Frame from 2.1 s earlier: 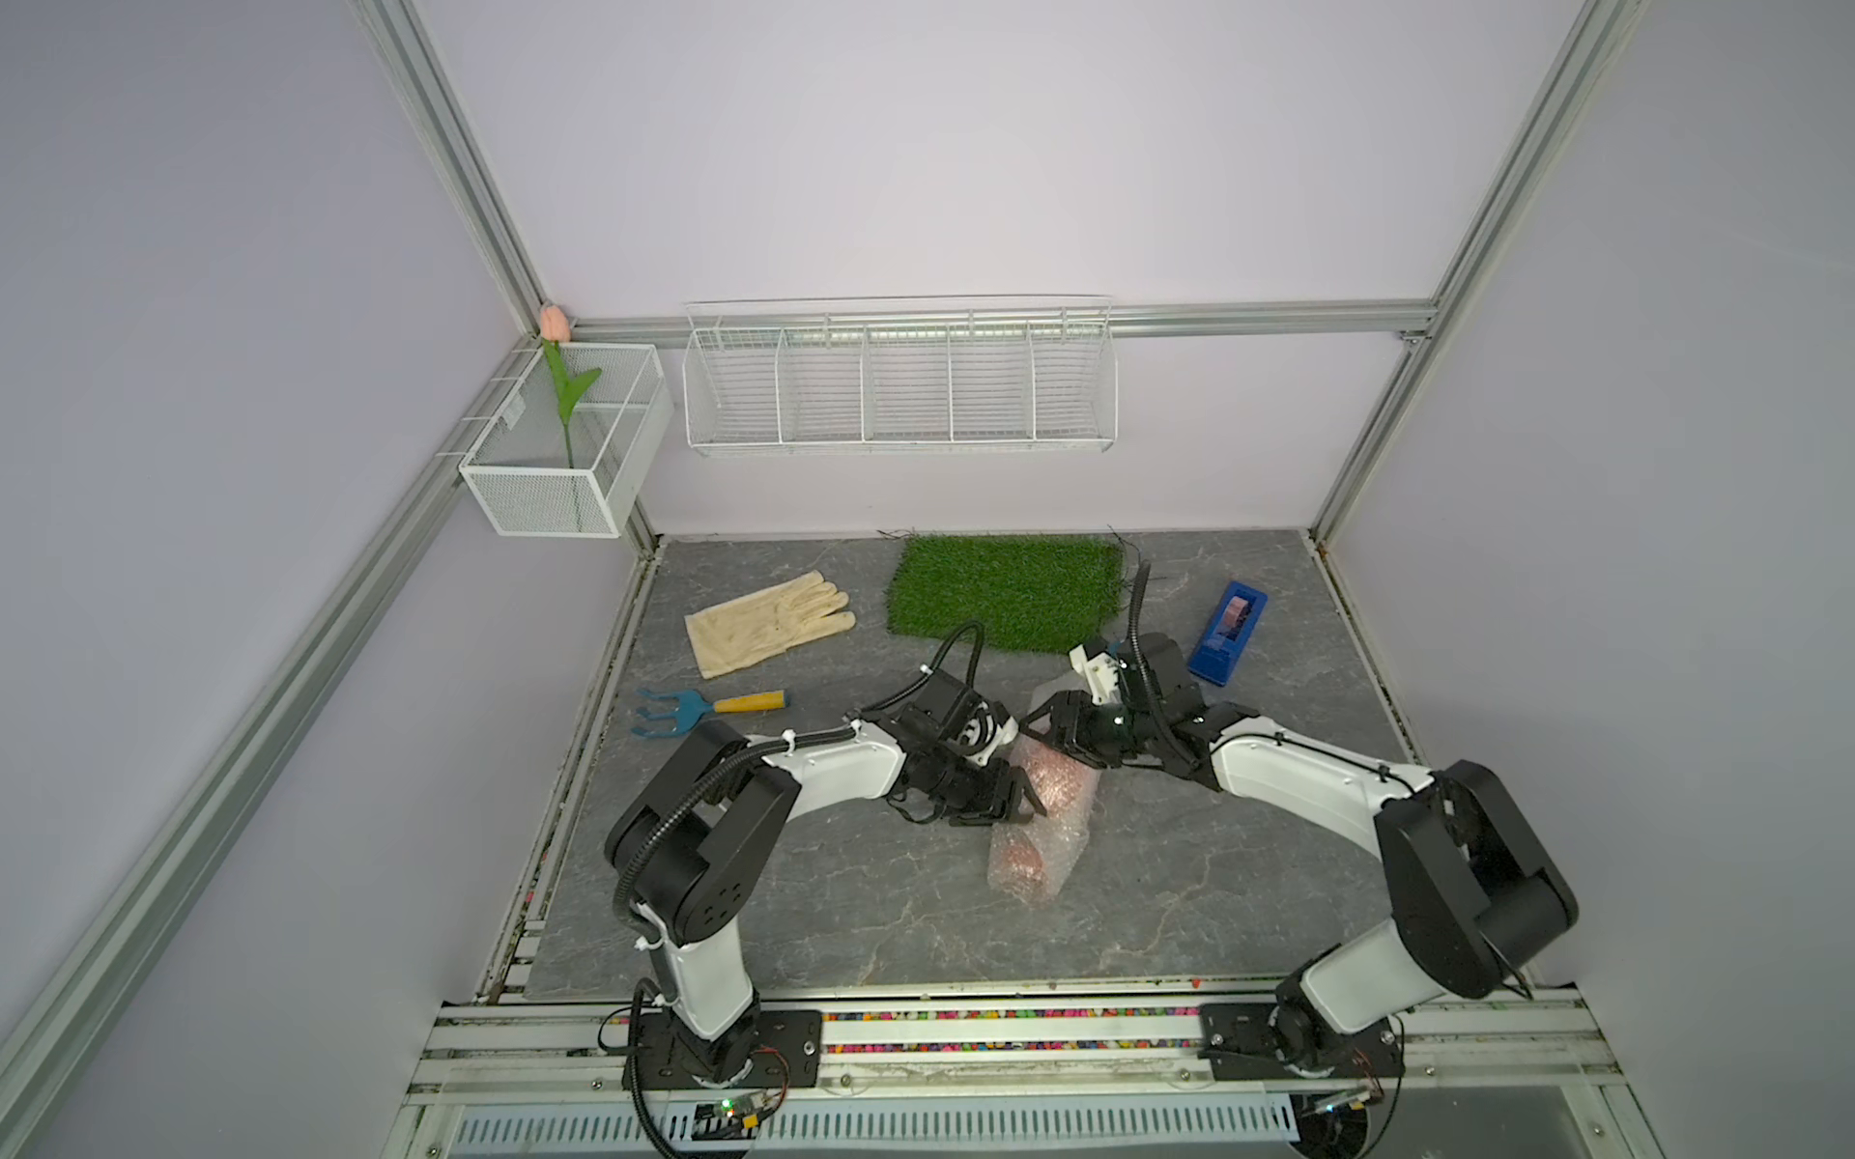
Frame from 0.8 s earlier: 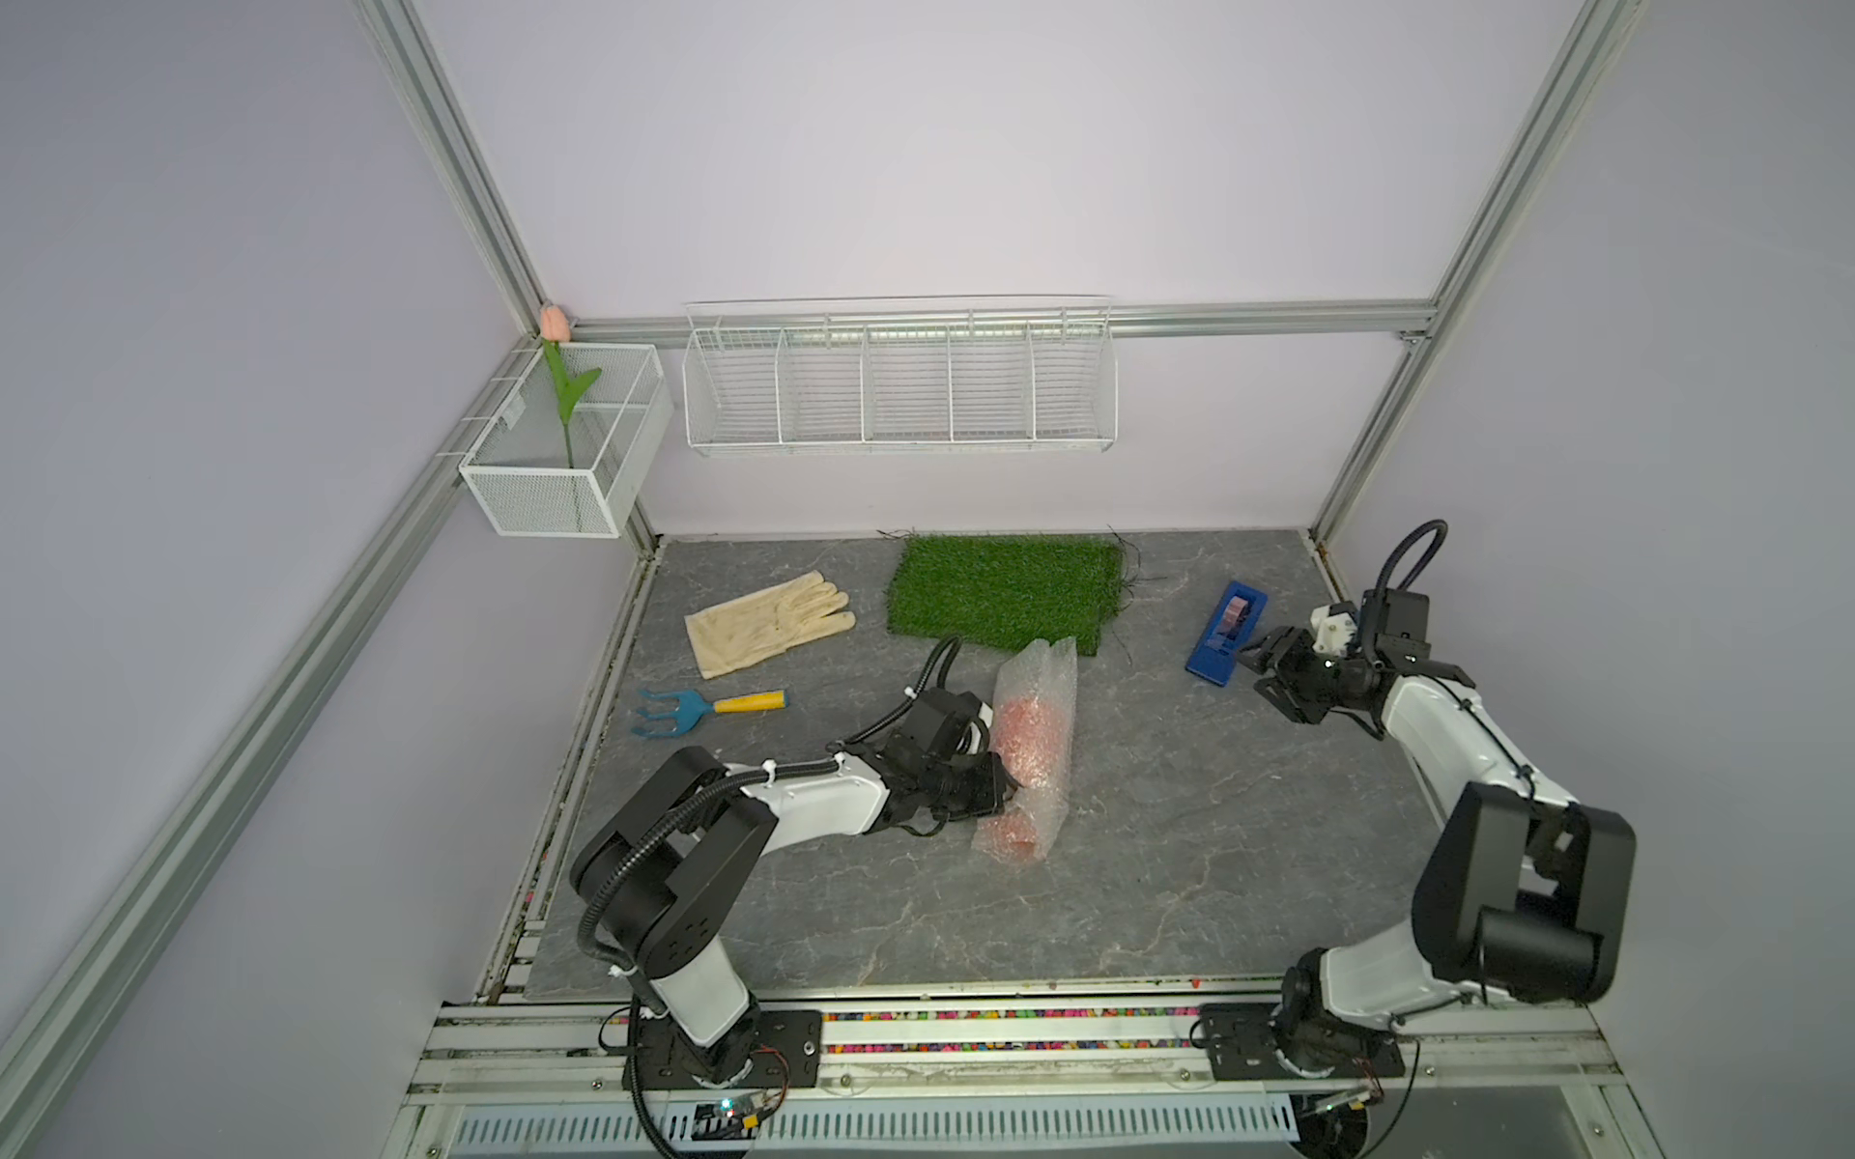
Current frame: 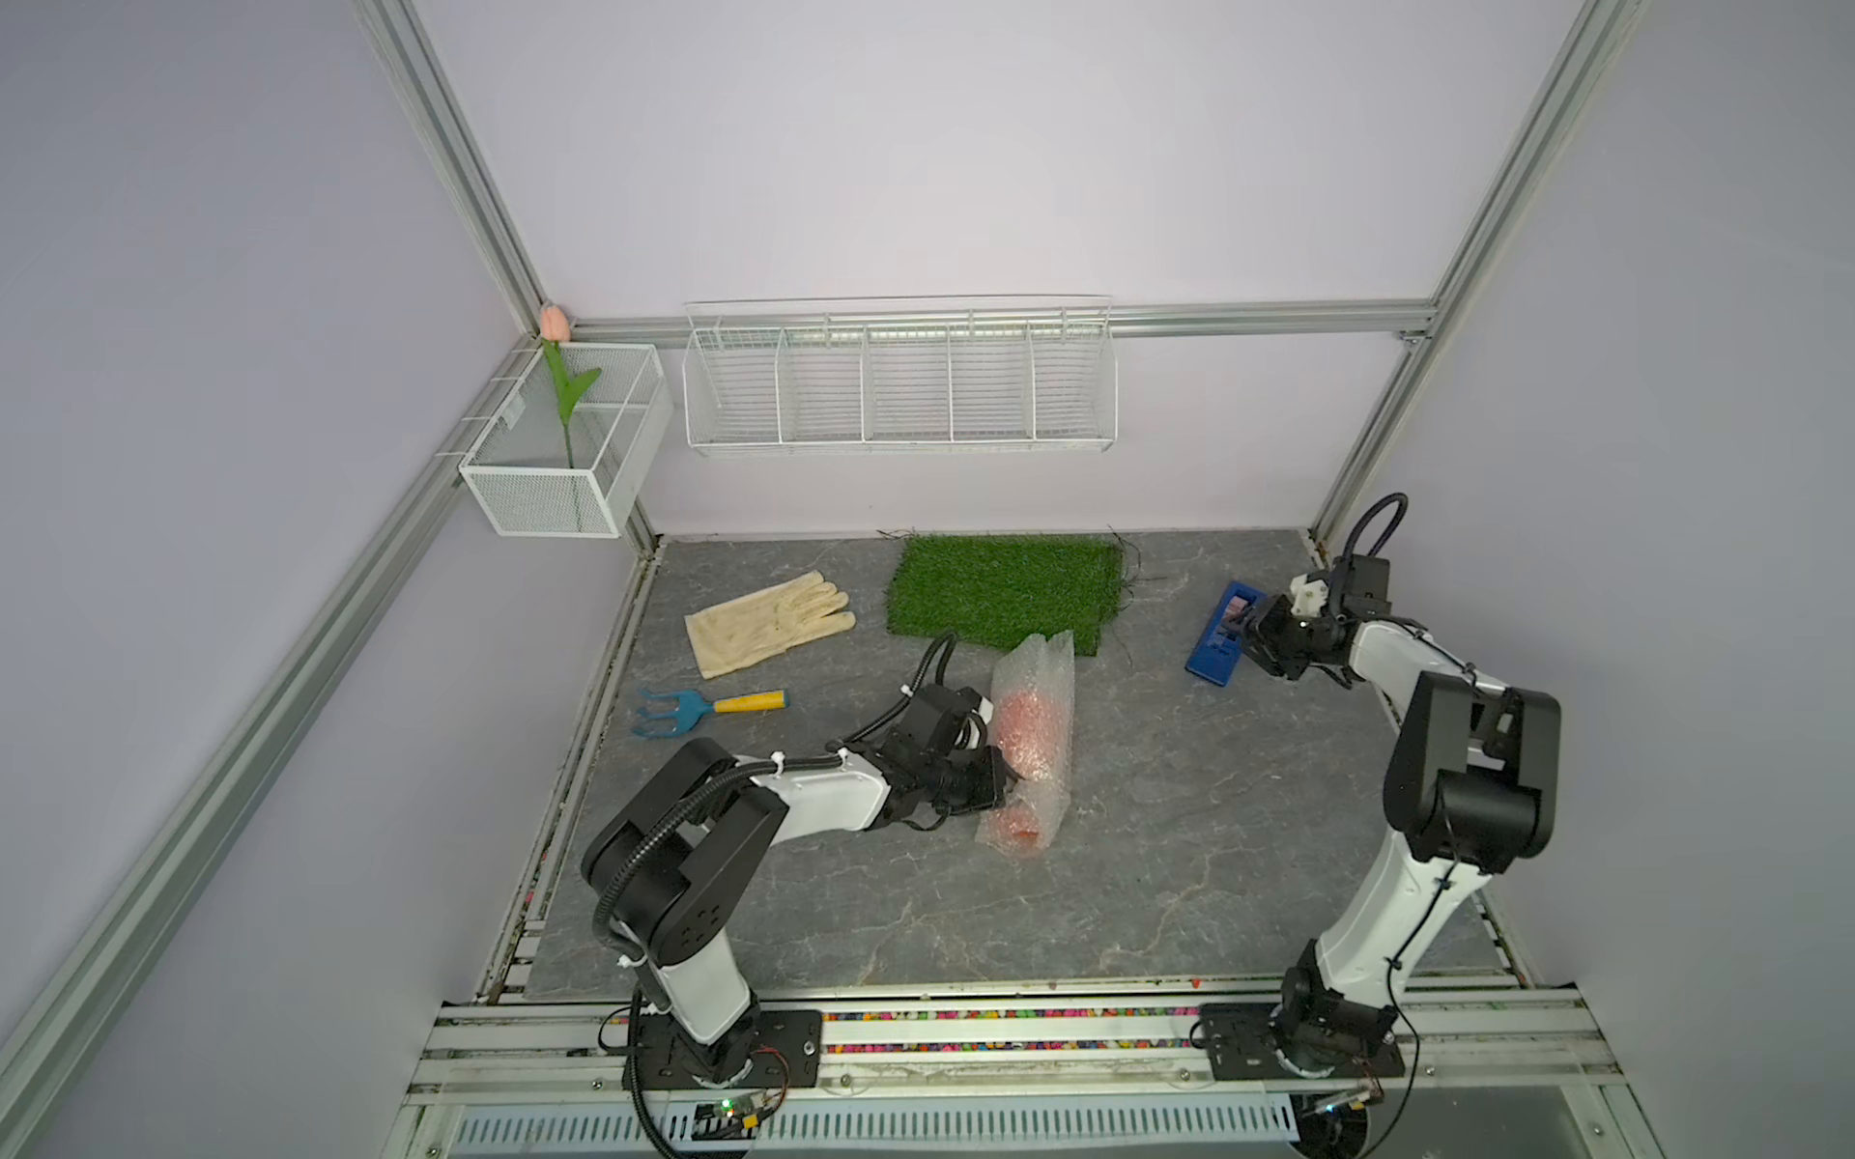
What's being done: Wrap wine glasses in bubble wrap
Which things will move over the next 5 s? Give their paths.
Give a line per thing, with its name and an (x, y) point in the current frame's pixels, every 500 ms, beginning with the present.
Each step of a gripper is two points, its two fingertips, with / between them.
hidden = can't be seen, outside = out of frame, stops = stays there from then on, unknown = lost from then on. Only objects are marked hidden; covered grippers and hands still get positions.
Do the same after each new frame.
right gripper: (1235, 623)/(1243, 643) (1226, 620)/(1235, 640) (1214, 620)/(1226, 637) (1214, 622)/(1226, 637) (1219, 624)/(1230, 639) (1224, 626)/(1235, 640) (1229, 626)/(1238, 639) (1225, 633)/(1232, 643) (1216, 650)/(1222, 658) (1213, 661)/(1219, 669) (1212, 670)/(1217, 678)

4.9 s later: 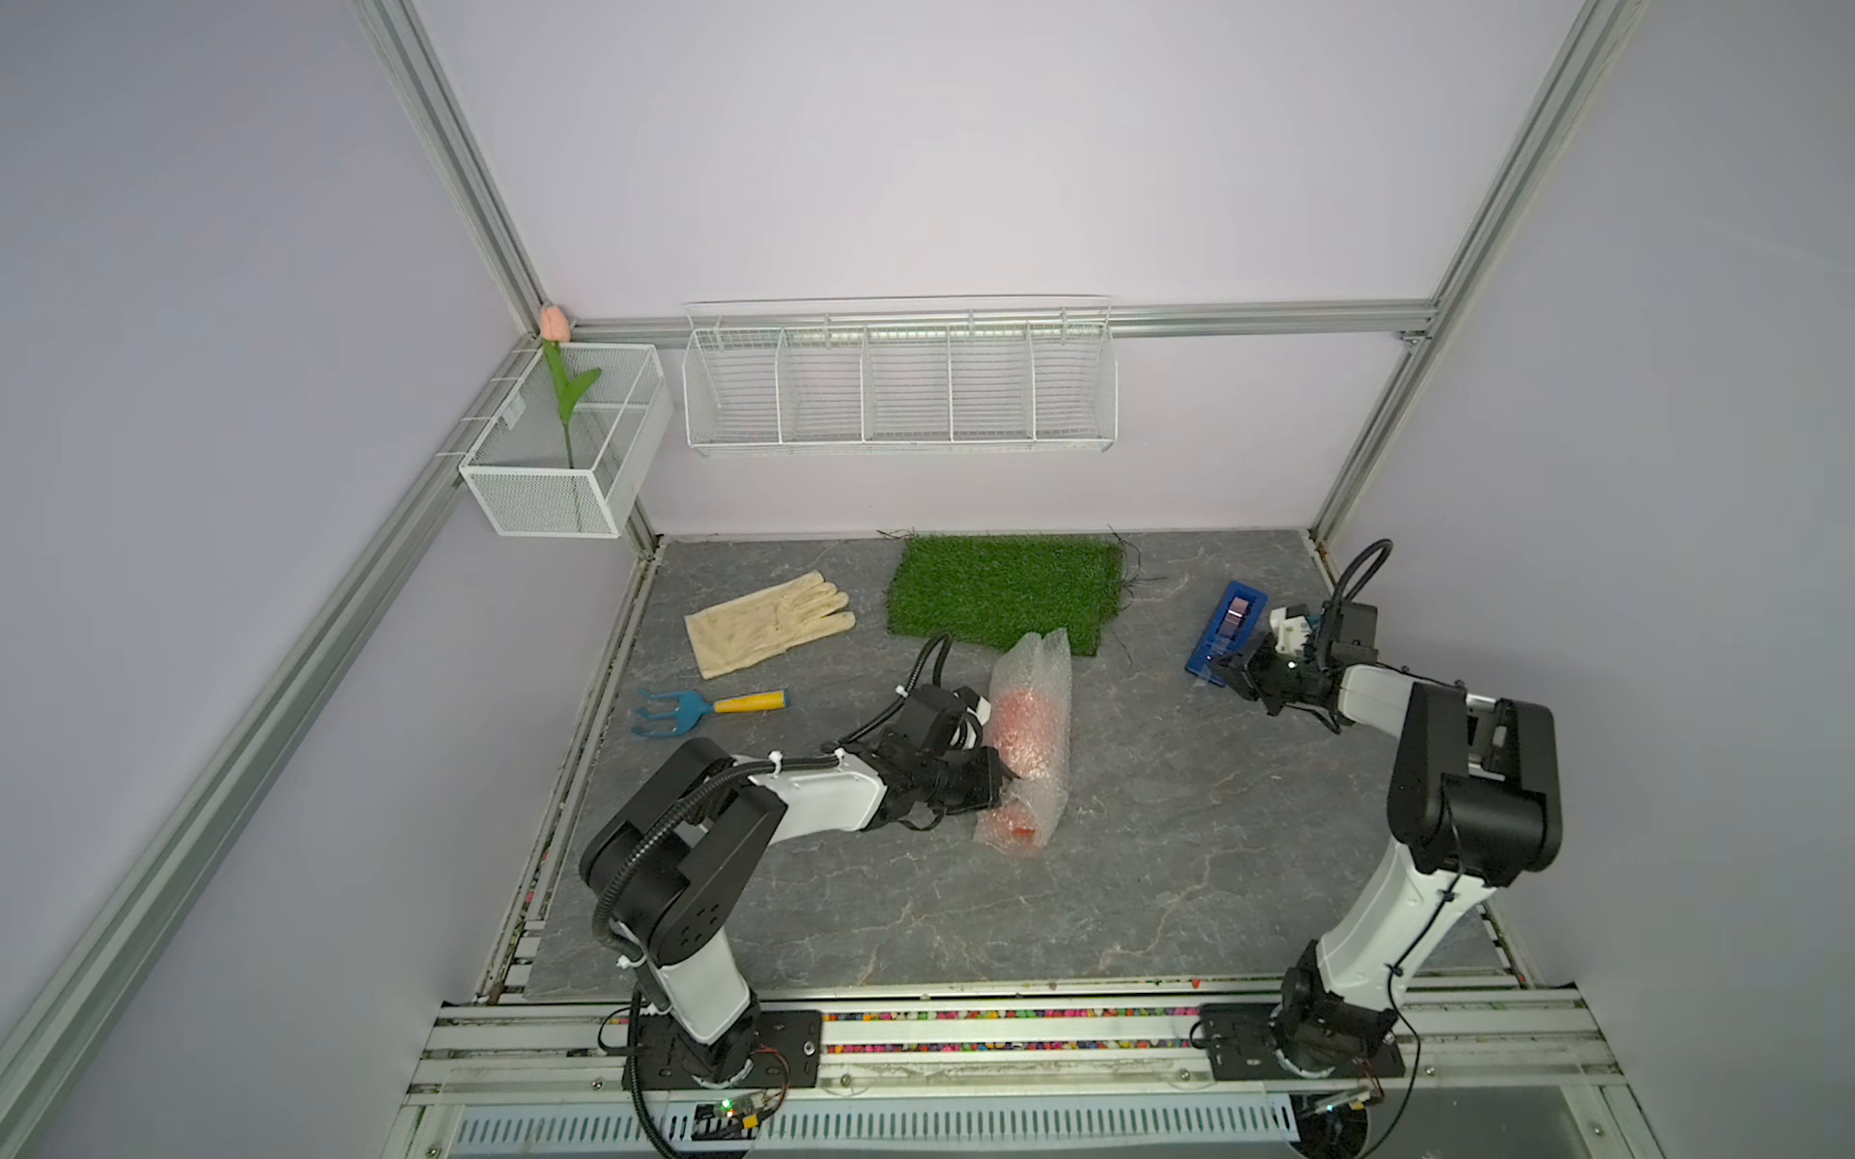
right gripper: (1212, 666)/(1217, 675) (1212, 682)/(1217, 691) (1212, 698)/(1217, 707) (1218, 690)/(1224, 703) (1224, 658)/(1232, 680) (1222, 637)/(1234, 664) (1227, 614)/(1240, 643) (1204, 614)/(1225, 639) (1207, 618)/(1223, 636) (1212, 623)/(1223, 635) (1214, 636)/(1222, 648)

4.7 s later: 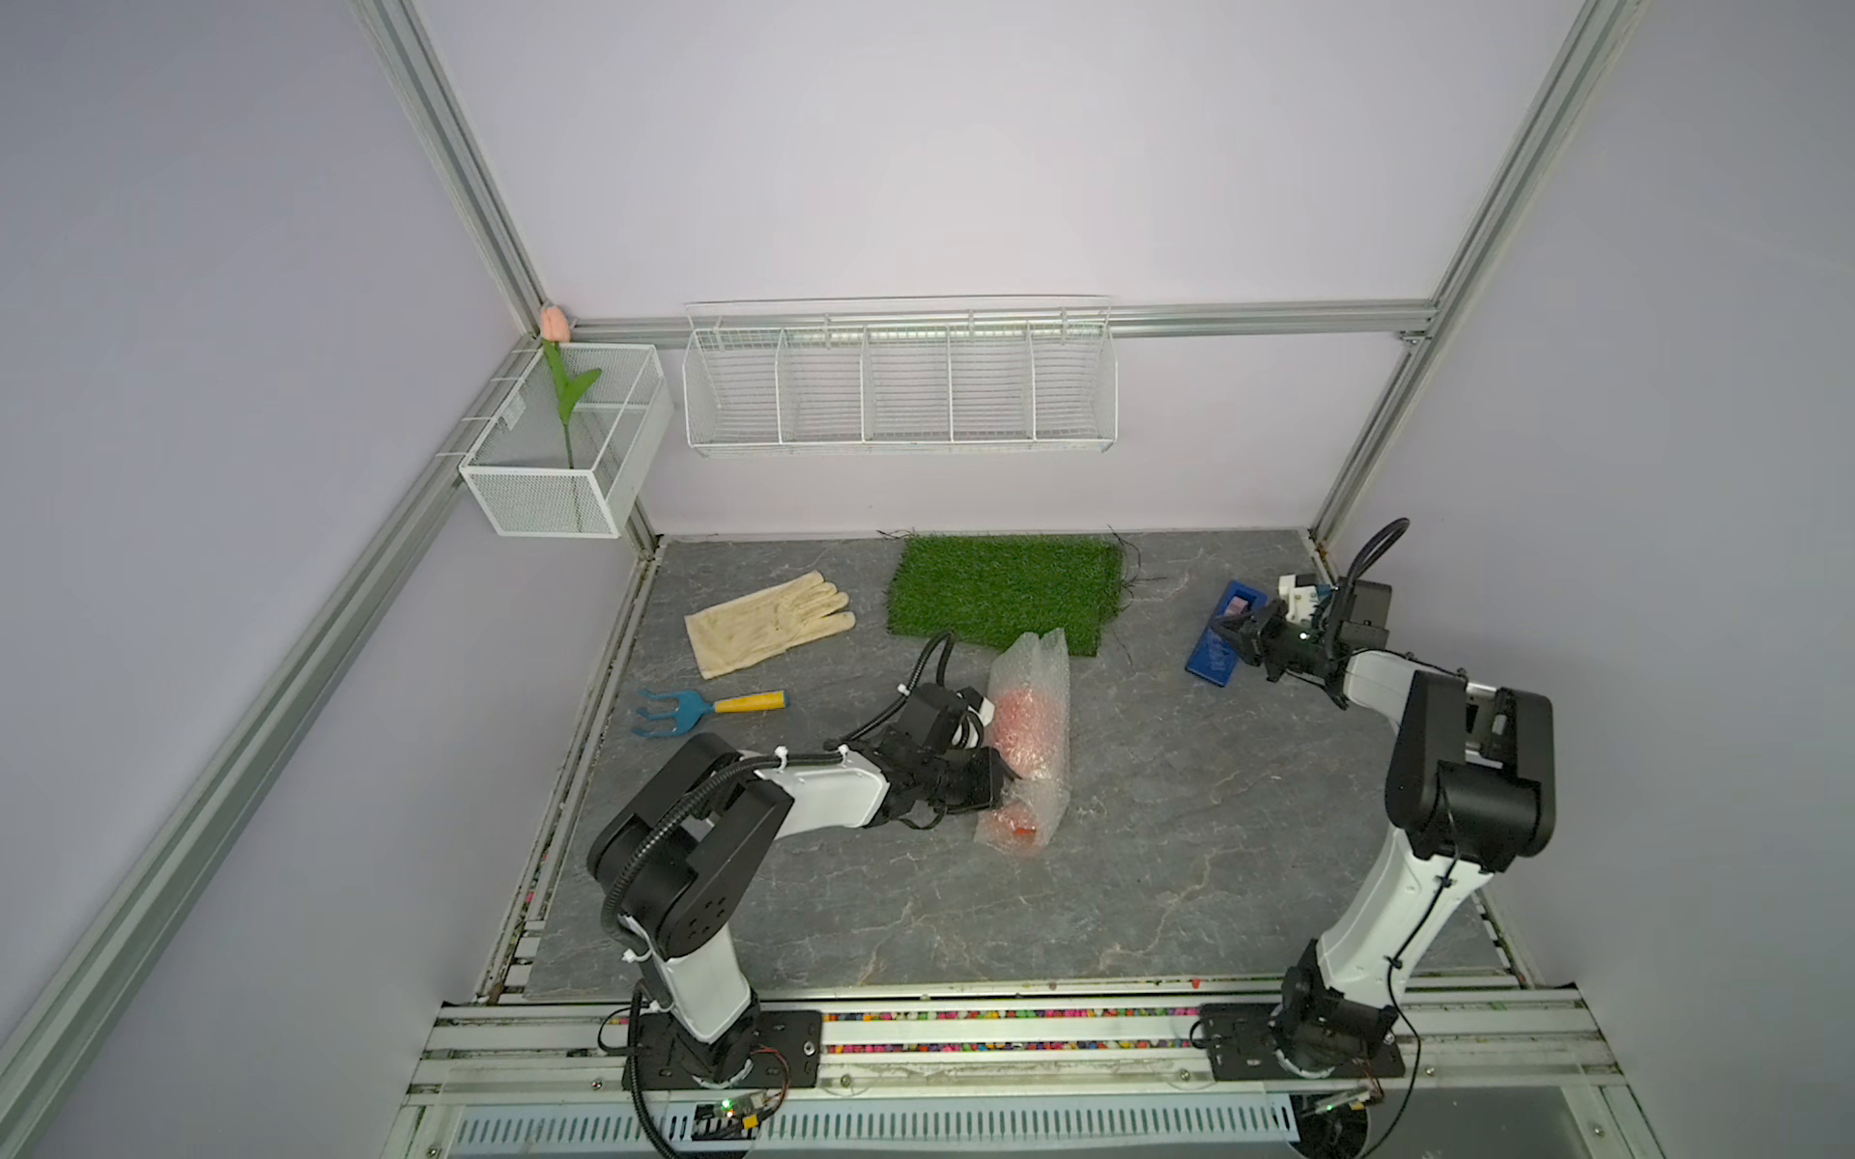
bubble-wrapped red wine glass: (1026, 742) (1021, 742) (1017, 742) (1017, 742) (1017, 742) (1013, 744) (1025, 757) (1039, 770) (1043, 778) stops
left gripper: (1003, 800)/(1017, 774) (1001, 801)/(1016, 775) (1000, 803)/(1014, 777) (1000, 803)/(1014, 777) (1000, 803)/(1014, 777) (996, 807)/(1012, 781) (994, 818)/(1021, 796) (993, 828)/(1030, 812) stops
right gripper: (1214, 626)/(1223, 637) (1214, 644)/(1222, 655) (1212, 664)/(1217, 674) (1218, 679)/(1224, 687) (1204, 658)/(1210, 669) (1089, 715)/(1093, 722) (1049, 741)/(1052, 748) (1045, 746)/(1048, 753) (1037, 739)/(1040, 747) (1035, 742)/(1040, 750) (1032, 748)/(1043, 762)

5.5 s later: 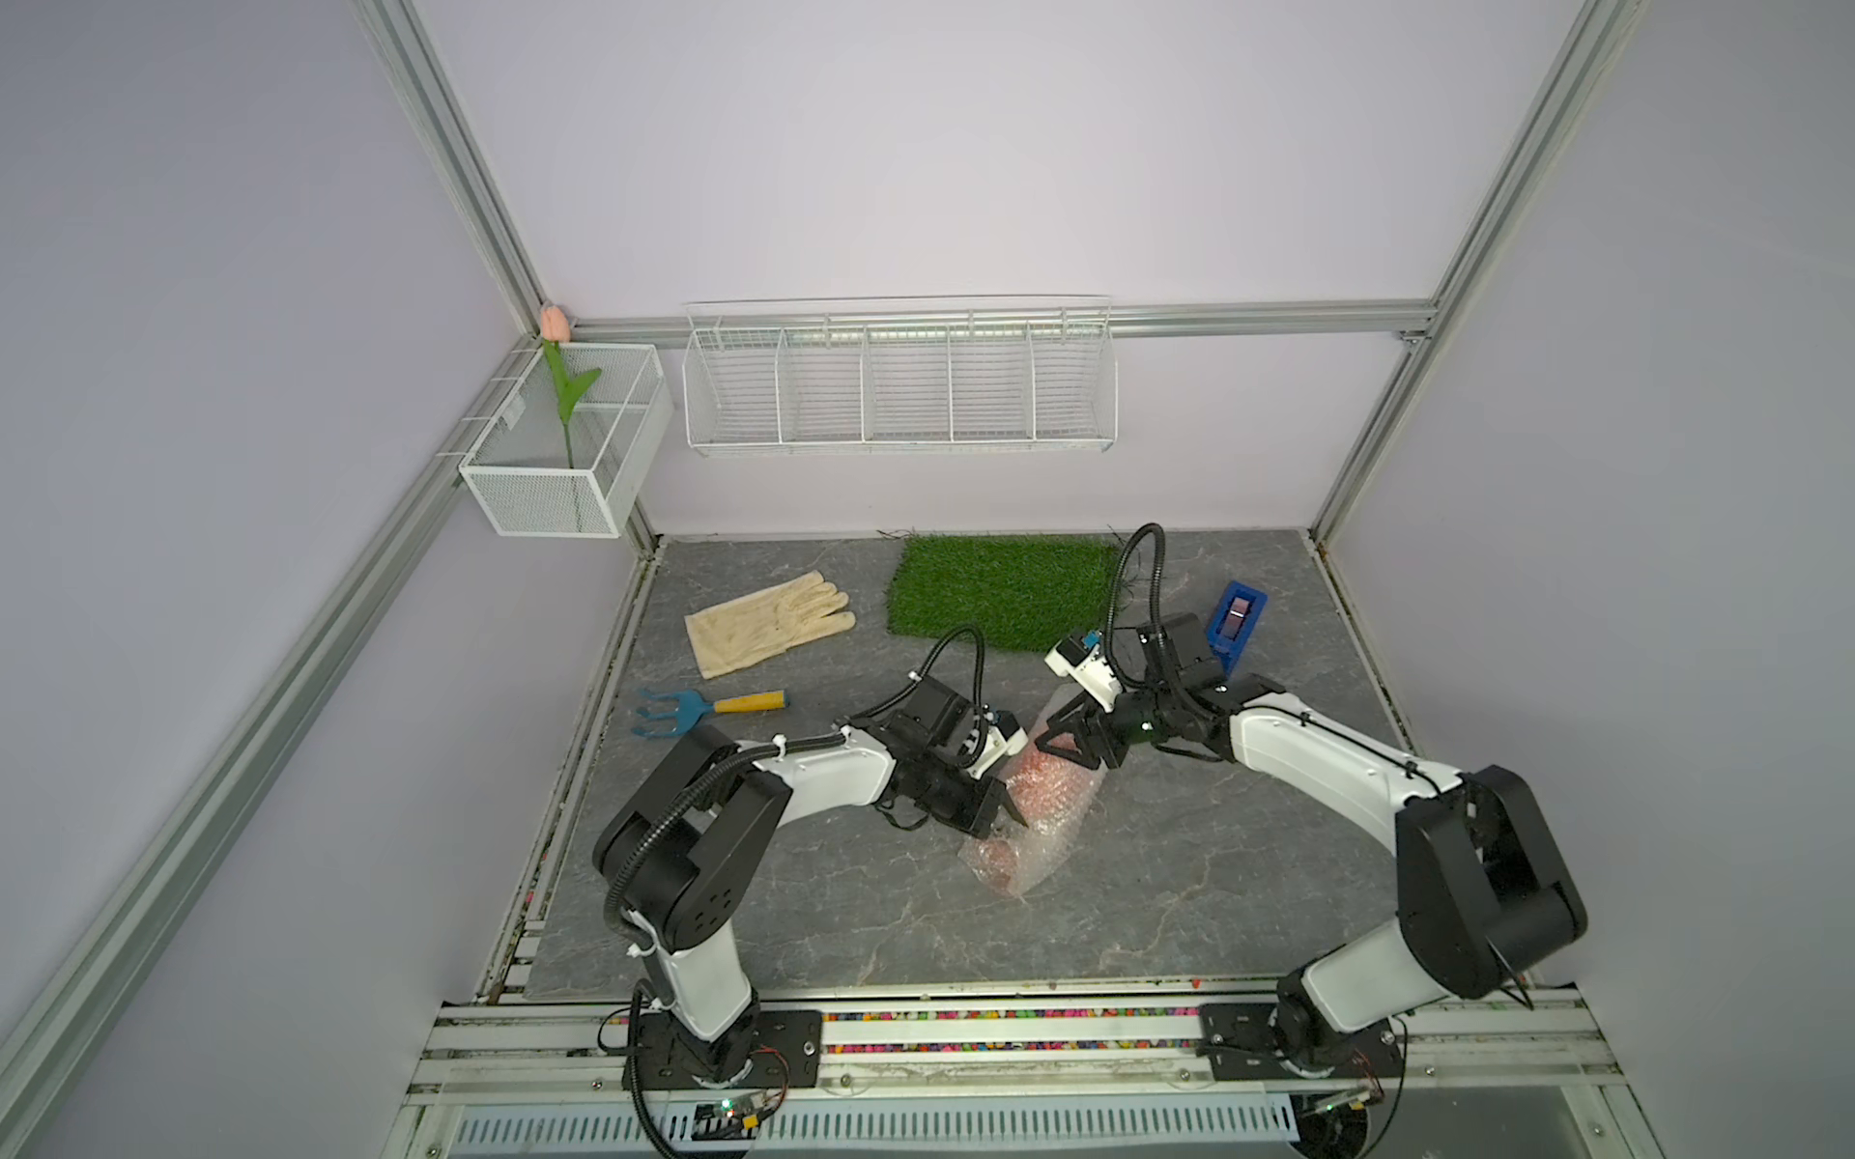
right gripper: (1032, 742)/(1049, 750) (1038, 742)/(1043, 753) (1037, 758)/(1042, 767) (1028, 753)/(1034, 762) (1026, 760)/(1031, 768) (1027, 777)/(1037, 773) (1022, 774)/(1040, 742) (1037, 730)/(1057, 701) (1034, 763)/(1049, 755) (1030, 767)/(1042, 771) (1023, 719)/(1038, 727)

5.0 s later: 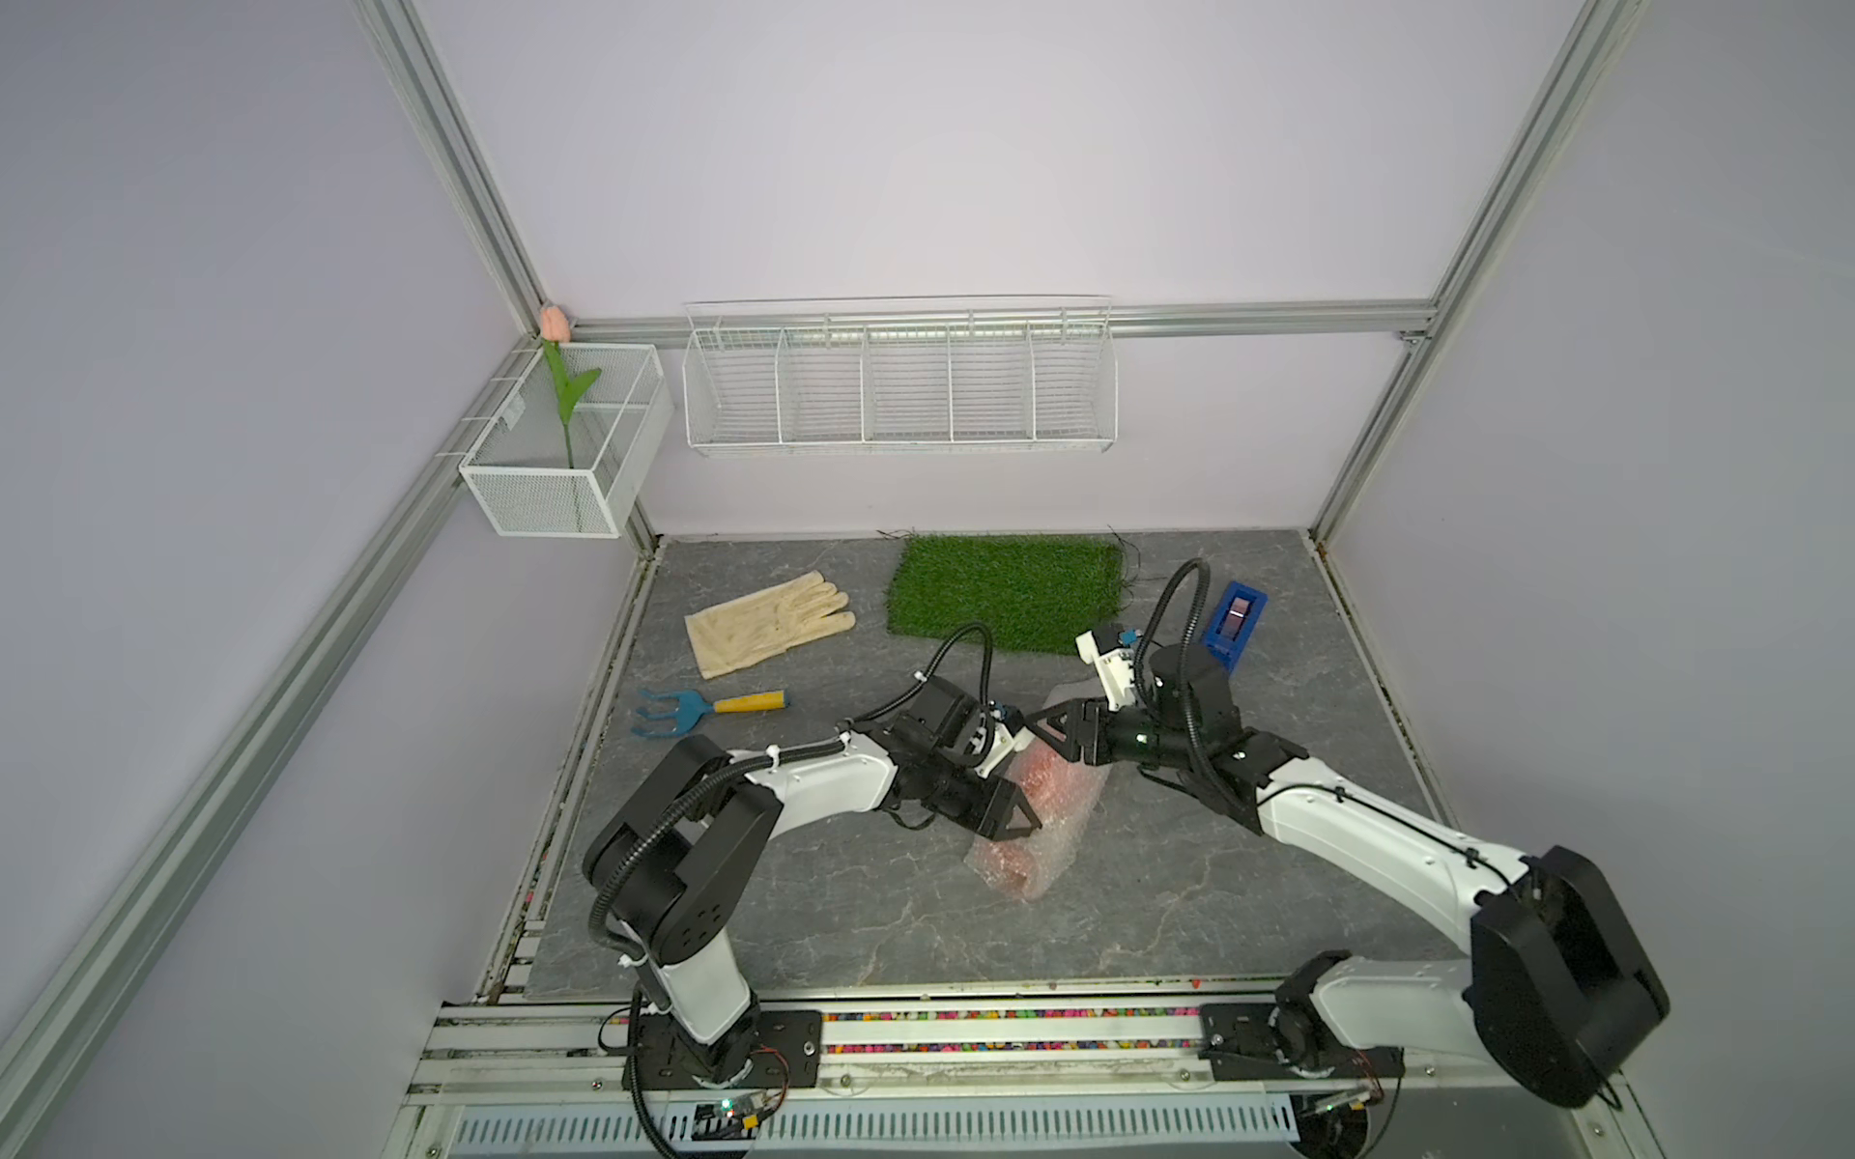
bubble-wrapped red wine glass: (1046, 791) (1046, 788) (1046, 788) (1046, 788) (1046, 788) (1046, 787) (1046, 785) (1049, 779) (1052, 742) (1046, 762) (1038, 770)
left gripper: (1020, 837)/(1040, 826) (1035, 785)/(1049, 774) (1038, 745)/(1049, 736) (1034, 739)/(1045, 730) (1061, 736)/(1076, 724) (1088, 761)/(1110, 739) (1090, 803)/(1119, 768) (1084, 797)/(1113, 759) (1061, 768)/(1093, 736) (1026, 829)/(1072, 768) (1022, 845)/(1068, 780)
right gripper: (1023, 719)/(1038, 727) (1072, 727)/(1078, 736) (1101, 753)/(1107, 762) (1111, 768)/(1117, 779) (1116, 769)/(1122, 780) (1130, 757)/(1136, 767) (1154, 748)/(1159, 756) (1162, 750)/(1168, 759) (1183, 745)/(1188, 756) (1136, 713)/(1142, 724) (1091, 731)/(1094, 751)

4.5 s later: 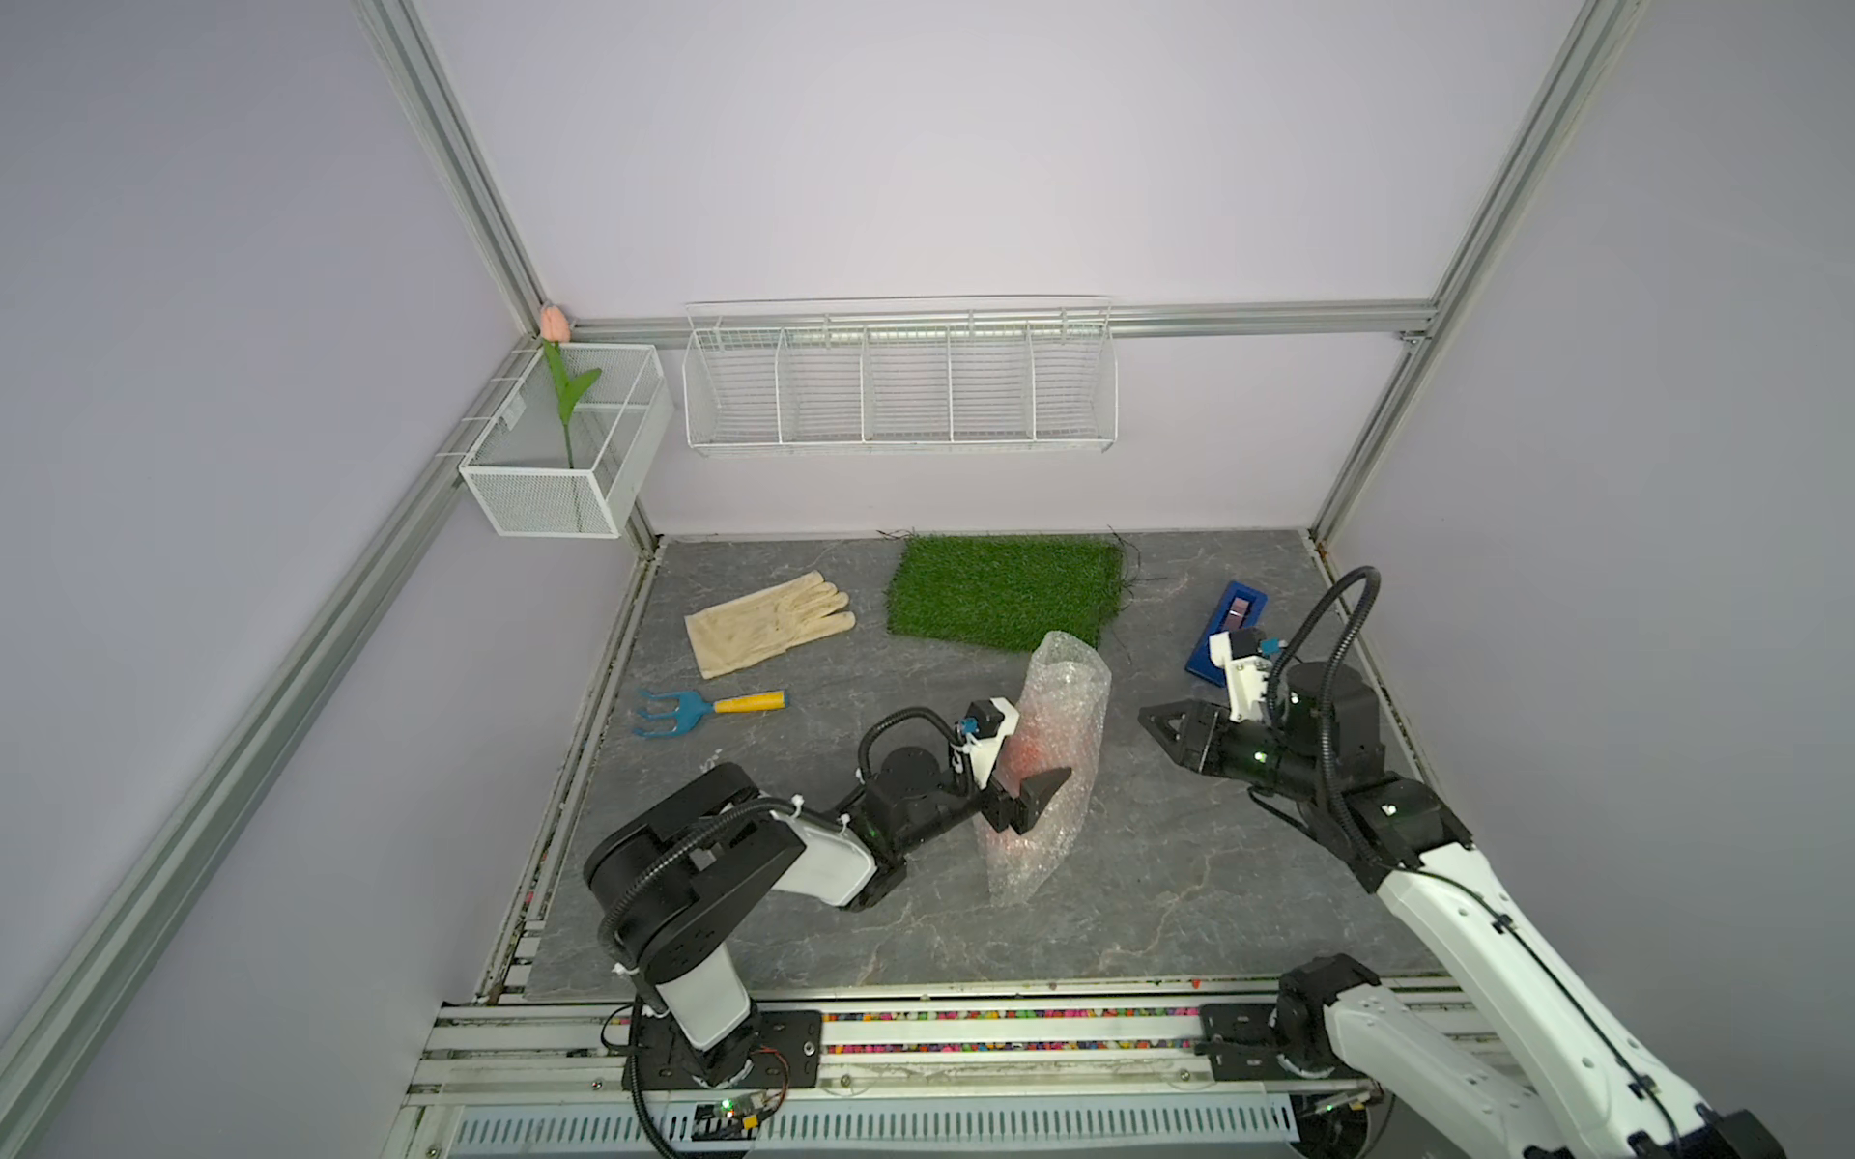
bubble-wrapped red wine glass: (1046, 762) (1038, 770) (1020, 774) (1017, 777) (1017, 777) (1024, 782) (1025, 782) (1029, 792) (1032, 803) (1035, 811) (1043, 822)
left gripper: (1026, 829)/(1072, 768) (1022, 845)/(1068, 780) (1012, 858)/(1055, 791) (1002, 845)/(1047, 780) (1000, 827)/(1049, 753) (981, 815)/(1030, 743) (976, 819)/(1023, 748) (974, 804)/(1022, 737) (980, 787)/(1030, 727) (987, 797)/(1041, 749) (995, 816)/(1054, 772)
right gripper: (1136, 713)/(1142, 724) (1091, 731)/(1094, 751) (1046, 736)/(1049, 762) (1045, 732)/(1049, 760) (1053, 726)/(1061, 767) (1056, 732)/(1065, 764) (1047, 724)/(1056, 744) (1042, 732)/(1048, 750) (1040, 742)/(1043, 763) (1063, 728)/(1068, 743) (1073, 729)/(1081, 741)

